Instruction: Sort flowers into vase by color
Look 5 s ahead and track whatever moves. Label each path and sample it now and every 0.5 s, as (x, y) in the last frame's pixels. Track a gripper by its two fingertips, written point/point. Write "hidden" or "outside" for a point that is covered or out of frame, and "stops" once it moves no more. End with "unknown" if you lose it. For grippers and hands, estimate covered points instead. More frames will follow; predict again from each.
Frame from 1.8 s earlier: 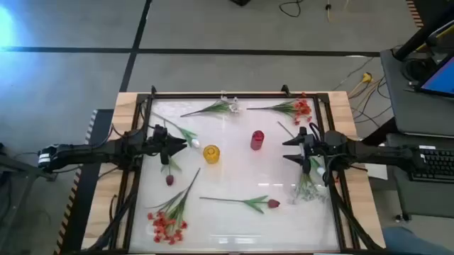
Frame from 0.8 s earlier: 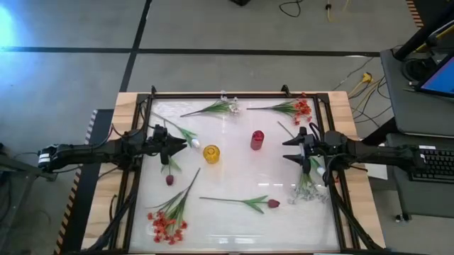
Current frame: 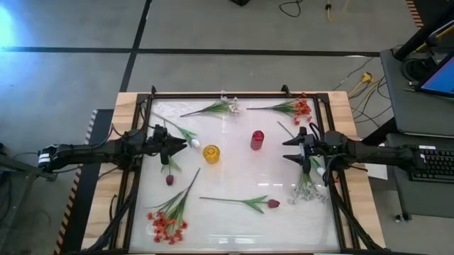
robot's left gripper: (186, 141)/(187, 145) (186, 141)/(187, 145) (186, 141)/(187, 145) (186, 141)/(187, 145) (186, 138)/(187, 143) (184, 131)/(184, 134) (175, 139)/(171, 145) (187, 146)/(184, 150) (193, 155)/(191, 158) (195, 155)/(193, 159) (210, 171)/(209, 177)
robot's right gripper: (282, 157)/(282, 146) (282, 157)/(282, 146) (282, 157)/(282, 146) (282, 157)/(282, 146) (282, 157)/(282, 146) (282, 152)/(281, 143) (288, 158)/(283, 150) (286, 166)/(283, 159) (281, 169)/(282, 162) (275, 171)/(277, 165) (269, 190)/(269, 180)

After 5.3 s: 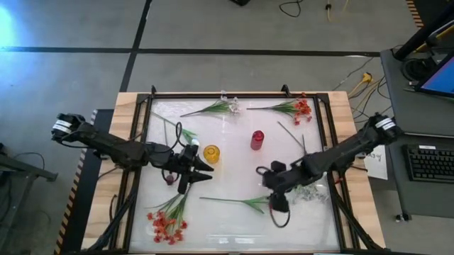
dark red tulip: (245, 203) (245, 203) (246, 202) (248, 195) (253, 169) (242, 138) (236, 117) (230, 118) (224, 115) stops
robot's left gripper: (214, 172)/(212, 179) (213, 181)/(211, 188) (213, 181)/(211, 188) (214, 179)/(212, 187) (207, 172)/(205, 181) (190, 156)/(188, 165) (189, 155)/(186, 164) (185, 154)/(183, 162) (181, 152)/(179, 161) stops
robot's right gripper: (266, 199)/(266, 188) (259, 206)/(259, 195) (260, 205)/(260, 197) (265, 197)/(265, 197) (263, 161)/(263, 161) (254, 114)/(254, 114) (243, 107)/(243, 107) (234, 108)/(233, 108) (227, 106)/(227, 106) stops

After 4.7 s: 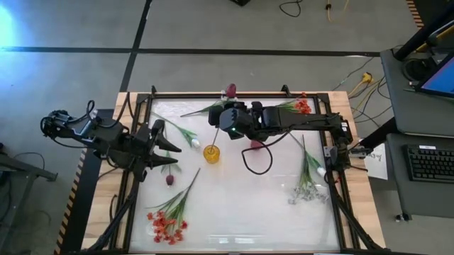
dark red tulip: (223, 112) (222, 113) (222, 114) (220, 115) (217, 114) (219, 114) (217, 119) (215, 124) stops
robot's left gripper: (181, 152)/(179, 161) (181, 152)/(179, 161) (181, 152)/(179, 161) (181, 153)/(179, 161) (181, 152)/(179, 161) (182, 153)/(179, 162) (182, 153)/(179, 162) (182, 153)/(179, 162) (184, 154)/(181, 163) (188, 165)/(186, 173) (190, 190)/(188, 197)
robot's right gripper: (226, 103)/(226, 103) (225, 104)/(225, 104) (225, 101)/(225, 101) (223, 104)/(223, 104) (220, 101)/(220, 101) (221, 102)/(221, 102) (223, 102)/(219, 103) (220, 105)/(213, 106) (219, 104)/(212, 104) (237, 100)/(238, 93) (263, 161)/(264, 154)

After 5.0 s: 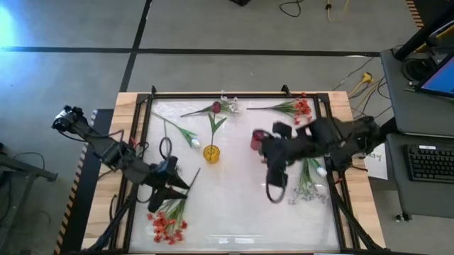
bunch of small red flowers: (172, 212) (172, 212) (172, 212) (172, 212) (172, 212) (172, 212) (172, 212) (172, 212) (169, 206) (185, 208) (222, 193)
robot's left gripper: (190, 190)/(188, 197) (196, 195)/(195, 203) (197, 193)/(197, 200) (194, 190)/(195, 197) (186, 194)/(188, 201) (181, 186)/(187, 193) (186, 186)/(191, 194) (187, 186)/(191, 191) (189, 189)/(189, 189) (207, 197)/(207, 197) (230, 187)/(230, 187)
robot's right gripper: (263, 161)/(264, 154) (275, 167)/(277, 162) (284, 162)/(290, 156) (282, 166)/(289, 158) (263, 176)/(264, 166) (251, 182)/(252, 171) (251, 183)/(252, 171) (252, 184)/(252, 173) (252, 186)/(252, 175) (248, 190)/(246, 178) (239, 193)/(239, 181)

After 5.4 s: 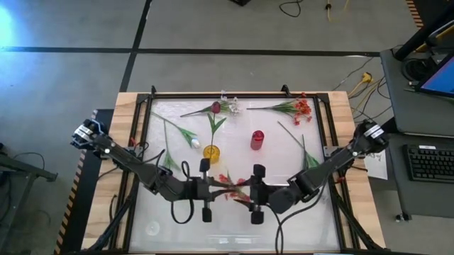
bunch of small red flowers: (233, 188) (234, 187) (251, 169) (265, 155) (261, 157) (258, 159) (256, 159) (257, 158) (259, 157) (265, 155) (269, 156)
robot's left gripper: (234, 188)/(234, 188) (233, 187)/(233, 187) (228, 185)/(228, 191) (225, 206)/(224, 209) (228, 197)/(227, 199) (247, 197)/(244, 208) (255, 194)/(253, 203) (254, 199)/(253, 199) (250, 199)/(250, 199) (250, 187)/(250, 187) (247, 195)/(247, 195)
robot's right gripper: (234, 199)/(235, 186) (226, 188)/(226, 183) (242, 169)/(242, 169) (253, 161)/(253, 161) (248, 168)/(248, 168) (245, 169)/(245, 169) (245, 169)/(245, 169) (245, 169)/(245, 169) (248, 170)/(246, 171) (256, 172)/(257, 168) (262, 169)/(263, 167)

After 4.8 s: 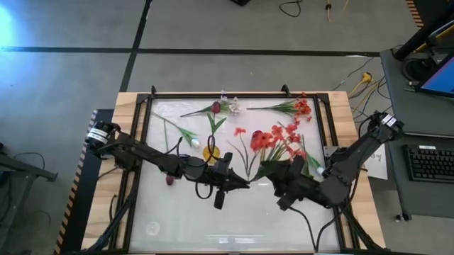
bunch of small red flowers: (268, 154) (271, 160) (275, 149) (279, 137) (291, 142) (289, 151) (290, 155) (292, 159) (285, 139) (279, 108) (273, 106)
robot's left gripper: (250, 184)/(250, 184) (243, 200)/(243, 200) (245, 187)/(245, 187) (246, 162)/(246, 162) (240, 149)/(240, 149) (239, 150)/(239, 150) (247, 155)/(247, 155) (246, 165)/(245, 168) (228, 163)/(226, 171) (214, 168)/(214, 176) (203, 164)/(204, 173)
robot's right gripper: (260, 168)/(263, 163) (259, 172)/(259, 171) (260, 170)/(261, 168) (259, 172)/(263, 167) (263, 171)/(269, 158) (267, 166)/(270, 152) (268, 167)/(270, 152) (266, 166)/(266, 165) (268, 144)/(268, 143) (271, 119)/(271, 119) (263, 118)/(263, 118)

